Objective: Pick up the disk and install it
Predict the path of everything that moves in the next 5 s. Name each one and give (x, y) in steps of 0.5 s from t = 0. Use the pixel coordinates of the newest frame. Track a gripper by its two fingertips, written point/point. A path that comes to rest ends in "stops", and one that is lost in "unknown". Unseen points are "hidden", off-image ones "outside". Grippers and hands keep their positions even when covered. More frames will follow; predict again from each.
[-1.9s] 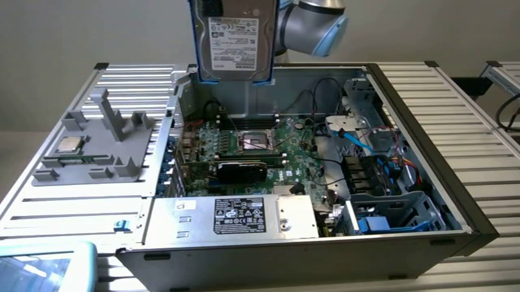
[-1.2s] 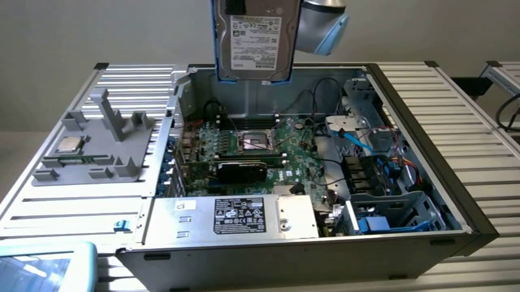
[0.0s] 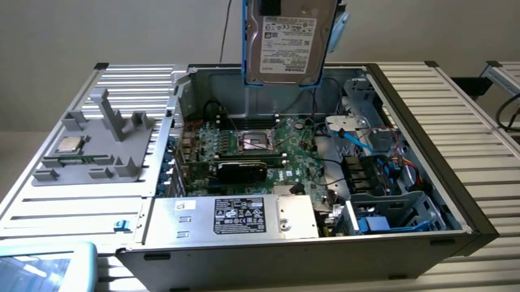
hard drive in blue caddy: (289, 32) (304, 34) (320, 36) (335, 38) (351, 40) (367, 43) (383, 47) (398, 51) (413, 55) (424, 62) (434, 68)
gripper: (267, 7)/(268, 16) (283, 7)/(286, 16) (297, 6)/(301, 16) (309, 9)/(314, 19) (326, 9)/(333, 20) (345, 10)/(353, 20) (360, 12)/(369, 23) (374, 16)/(385, 27) (393, 19)/(405, 30) (404, 23)/(418, 34) (413, 30)/(428, 42)

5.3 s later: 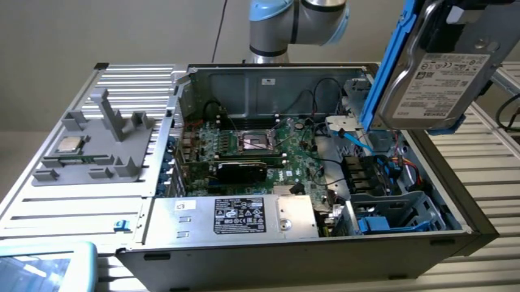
hard drive in blue caddy: (440, 72) (451, 83) (458, 91) (461, 98) (462, 101) (462, 103) (462, 103) (462, 103) (461, 103) (458, 105) (455, 113)
gripper: (419, 35)/(435, 48) (429, 45)/(446, 60) (438, 56)/(456, 71) (442, 63)/(460, 79) (443, 67)/(461, 84) (442, 69)/(460, 85) (442, 69)/(460, 85) (442, 69)/(460, 85) (441, 69)/(459, 85) (439, 71)/(456, 88) (436, 81)/(452, 98)

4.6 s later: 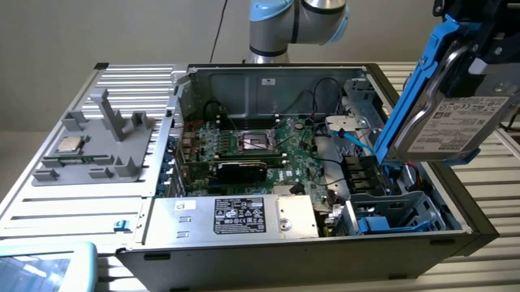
hard drive in blue caddy: (457, 107) (454, 115) (450, 122) (446, 128) (442, 135) (439, 142) (435, 147) (433, 151) (431, 154) (429, 157) (425, 162)
gripper: (439, 74)/(455, 90) (435, 83)/(451, 100) (432, 91)/(447, 109) (430, 102)/(445, 120) (424, 110)/(438, 129) (422, 116)/(436, 134) (418, 121)/(432, 140) (413, 127)/(427, 146) (413, 129)/(426, 147) (412, 131)/(426, 150) (408, 137)/(421, 155)

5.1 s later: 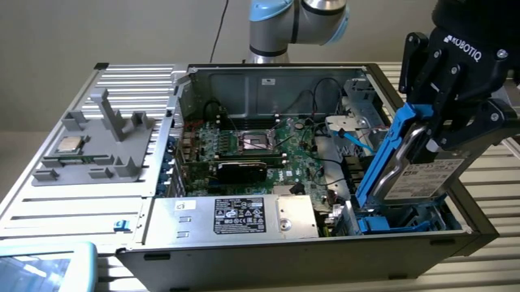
hard drive in blue caddy: (424, 163) (421, 167) (419, 169) (418, 170) (417, 170) (416, 170) (415, 172) (415, 174) (415, 175) stops
gripper: (407, 138)/(420, 156) (405, 141)/(418, 160) (403, 144)/(415, 163) (402, 145)/(414, 164) (401, 144)/(412, 163) (401, 145)/(412, 163) (400, 147)/(411, 165) (400, 148)/(412, 167) (400, 150)/(411, 168) stops

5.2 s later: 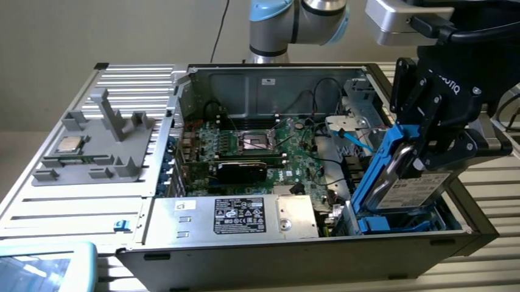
hard drive in blue caddy: (413, 178) (412, 180) (410, 181) (409, 183) (408, 185) (408, 187) (403, 196) (398, 204) (393, 212) (388, 221) (384, 228)
gripper: (398, 153)/(409, 171) (397, 154)/(408, 173) (396, 156)/(407, 174) (395, 157)/(406, 176) (395, 159)/(405, 178) (394, 161)/(405, 180) (394, 162)/(404, 181) stops

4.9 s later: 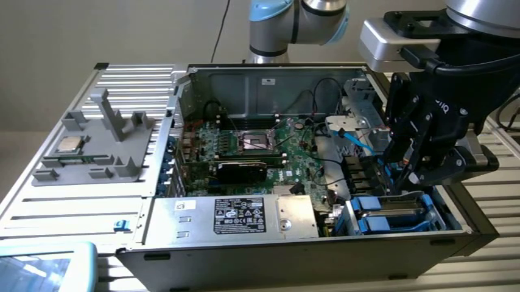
gripper: (392, 160)/(405, 184) (397, 159)/(411, 183) (405, 158)/(419, 182) (404, 158)/(419, 182) (404, 158)/(418, 182) (404, 158)/(418, 182) (406, 157)/(420, 180) (421, 153)/(436, 176) (424, 146)/(439, 168) (425, 142)/(439, 162) (422, 138)/(439, 163)

